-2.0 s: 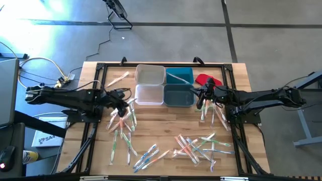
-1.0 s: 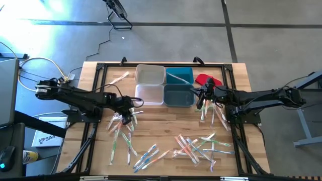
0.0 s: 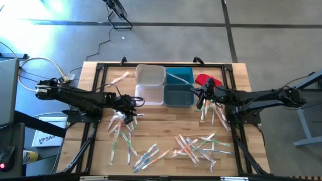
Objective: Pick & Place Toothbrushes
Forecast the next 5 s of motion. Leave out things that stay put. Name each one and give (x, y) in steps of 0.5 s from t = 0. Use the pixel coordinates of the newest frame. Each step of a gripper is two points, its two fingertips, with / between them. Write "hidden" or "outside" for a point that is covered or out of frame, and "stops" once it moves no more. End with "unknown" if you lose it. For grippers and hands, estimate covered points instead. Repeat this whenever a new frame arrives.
wrapped grey toothbrush: (130, 116) (130, 116) (130, 116) (136, 114) (144, 107) (148, 94) (148, 76) (151, 73) (151, 73) (151, 75) (151, 77)
robot's left gripper: (136, 111)/(137, 115) (138, 114)/(139, 118) (138, 115)/(139, 118) (145, 114)/(145, 115) (159, 108)/(159, 109) (161, 90)/(161, 91) (158, 72)/(159, 73) (161, 66)/(161, 67) (159, 68)/(159, 68) (158, 71)/(159, 72) (157, 69)/(159, 72)

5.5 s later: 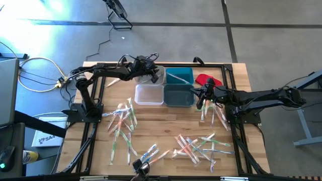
robot's left gripper: (158, 68)/(159, 70) (157, 75)/(157, 76) (151, 84)/(151, 84) (144, 94)/(144, 94) (144, 101)/(144, 101) (145, 103)/(145, 103) (140, 103)/(140, 103) (132, 102)/(132, 102) (128, 103)/(128, 103) (129, 103)/(129, 103) (129, 106)/(129, 106)

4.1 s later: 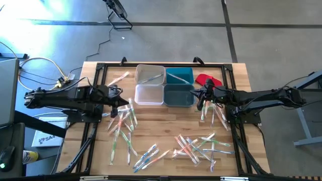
robot's left gripper: (129, 103)/(129, 103) (129, 103)/(129, 103) (129, 107)/(129, 107) (126, 109)/(126, 109) (124, 110)/(125, 112) (125, 109)/(126, 112) (126, 108)/(127, 111) (125, 107)/(126, 113) (123, 108)/(125, 114) (125, 109)/(127, 114) (126, 111)/(126, 112)

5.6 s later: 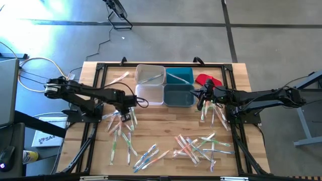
wrapped blue toothbrush: (116, 113) (121, 104) (131, 94) (141, 82) (147, 71) (148, 69) (150, 73) (150, 75) (151, 78) stops
robot's left gripper: (127, 110)/(127, 111) (133, 97)/(133, 99) (141, 86)/(142, 88) (152, 72)/(153, 74) (156, 64)/(157, 65) (154, 61)/(155, 62) (156, 67)/(157, 68) (156, 68)/(157, 69) (154, 68)/(156, 72) (151, 70)/(152, 72) (151, 76)/(151, 76)

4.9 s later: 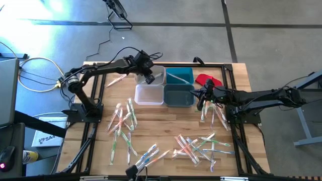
robot's left gripper: (152, 73)/(152, 74) (151, 84)/(151, 84) (142, 85)/(142, 85) (135, 82)/(135, 82) (126, 74)/(126, 74) (119, 71)/(119, 71) (118, 70)/(120, 71) (117, 76)/(122, 78) (116, 78)/(121, 80) (117, 79)/(121, 82) (120, 81)/(121, 82)

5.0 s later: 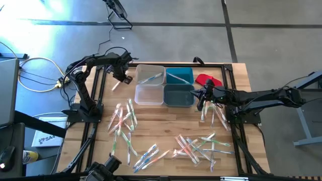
wrapped pale pink toothbrush: (120, 81) (123, 76) (126, 72) (129, 67) (141, 69) (152, 72) (158, 78) (160, 82) stops
robot's left gripper: (120, 81)/(121, 82) (118, 82)/(118, 82) (119, 77)/(119, 77) (131, 67)/(131, 67) (143, 65)/(143, 65) (154, 73)/(154, 74) (159, 81)/(159, 81) (161, 85)/(161, 85) stops
robot's right gripper: (191, 92)/(191, 92) (191, 92)/(191, 92) (191, 92)/(191, 92) (190, 91)/(190, 91) (190, 89)/(190, 89) (182, 89)/(182, 89) (177, 88)/(178, 88) (168, 93)/(170, 88) (161, 90)/(162, 84) (159, 91)/(160, 85) (159, 91)/(160, 86)

